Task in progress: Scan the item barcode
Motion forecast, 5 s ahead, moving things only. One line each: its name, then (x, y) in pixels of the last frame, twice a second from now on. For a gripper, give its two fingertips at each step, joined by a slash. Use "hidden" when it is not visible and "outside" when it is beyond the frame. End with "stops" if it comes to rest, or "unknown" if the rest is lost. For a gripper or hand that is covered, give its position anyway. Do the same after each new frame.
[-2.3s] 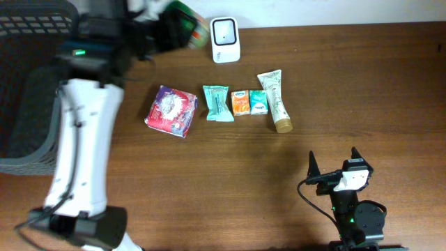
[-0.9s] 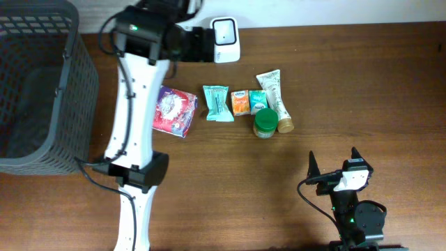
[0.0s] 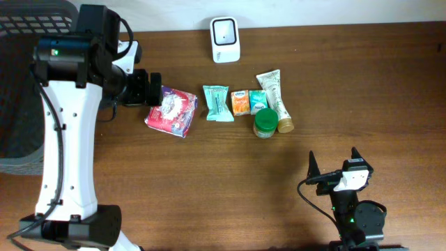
green-lidded jar: (266, 123) (266, 123) (266, 123) (266, 123) (265, 124) (265, 124) (277, 117) (324, 87) (340, 97) (356, 107) (365, 113)
right gripper: (311, 151)/(354, 147) (308, 152)/(350, 146) (292, 129)/(321, 119) (276, 106)/(293, 92) (263, 100)/(277, 87) (253, 118)/(280, 116) (265, 115)/(292, 117) (309, 82)/(334, 86) (292, 87)/(308, 81) (275, 92)/(283, 77) (244, 97)/(248, 77)

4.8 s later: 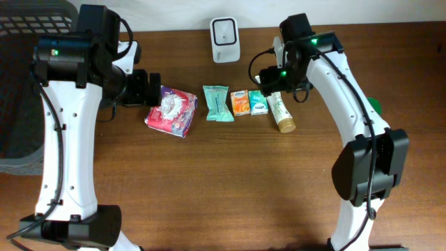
pink and purple packet: (171, 111) (171, 111) (171, 111) (190, 112) (212, 114) (216, 114) (228, 119) (242, 124) (237, 131) (229, 135) (229, 134)
mint green wipes pouch: (218, 103) (218, 103) (218, 103) (224, 102) (238, 97) (241, 96) hidden hidden (240, 97) stops
orange tissue pack: (240, 102) (240, 102) hidden (242, 102) (256, 96) (259, 91) (259, 87) (260, 82) stops
teal tissue pack: (259, 102) (259, 102) (259, 102) (260, 102) (275, 96) hidden hidden (277, 93) hidden (277, 93) (277, 93)
white tube with gold cap: (277, 101) (277, 101) (277, 101) (277, 101) (291, 99) stops
right gripper: (265, 95)/(268, 74) (214, 100)/(219, 82) (182, 114)/(188, 97) (205, 116)/(206, 104) (242, 101)/(245, 83) (233, 116)/(239, 104) (229, 124)/(236, 115) (229, 127)/(237, 122) (242, 122)/(261, 119) (245, 134)/(261, 125) (243, 134)/(246, 124)

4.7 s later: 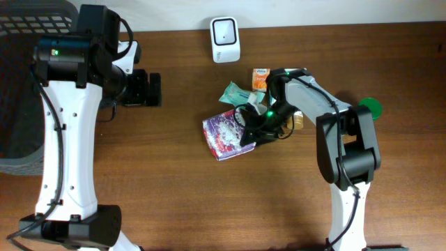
pink and purple packet: (229, 135) (229, 134) (237, 136) (236, 135) (236, 132) (248, 123) (260, 114) (247, 119) (239, 122) (237, 123) (231, 91)
right gripper: (242, 144)/(249, 131) (245, 128)/(244, 119) (245, 126)/(272, 115) (243, 141)/(254, 135) (244, 135)/(251, 127) (253, 121)/(260, 115) (261, 106)/(275, 105) (249, 111)/(275, 108) (250, 116)/(278, 111) (247, 123)/(262, 115) (241, 96)/(248, 87)

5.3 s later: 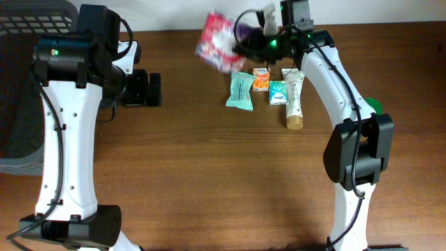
pink and purple packet: (223, 43) (236, 27) (357, 28) (440, 94) (443, 117) (444, 132) (444, 130) (443, 128) hidden hidden hidden
right gripper: (236, 50)/(240, 42) (247, 42)/(250, 34) (368, 43)/(371, 33) outside outside (439, 127)/(445, 123) (438, 127)/(444, 123) (438, 128)/(444, 123) (392, 88)/(407, 93) (358, 89)/(396, 105) (350, 102)/(383, 119)

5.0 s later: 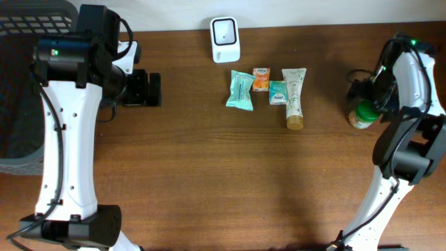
green-lidded jar: (364, 114) (351, 110) (335, 100) (333, 103) (332, 107) (330, 111) (329, 111) (328, 112) (328, 109) stops
right gripper: (350, 102)/(383, 119) (341, 102)/(367, 117) (325, 86)/(355, 100) (326, 89)/(353, 102) (322, 90)/(351, 106) (313, 89)/(350, 112) (315, 94)/(347, 114) (318, 99)/(343, 116) (315, 98)/(346, 106) (314, 96)/(346, 103) (316, 94)/(346, 105)

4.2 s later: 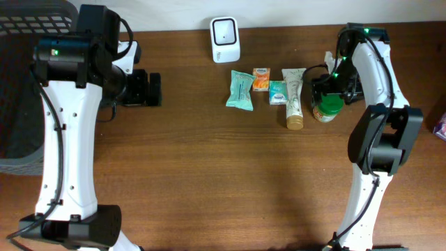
right gripper: (314, 98)/(347, 102) (315, 95)/(346, 104) (316, 93)/(345, 106) (318, 91)/(344, 107) (316, 88)/(343, 108) (313, 85)/(341, 108) (311, 83)/(340, 108) (310, 88)/(342, 107) (309, 93)/(345, 107) (312, 91)/(337, 114) (314, 89)/(332, 119)

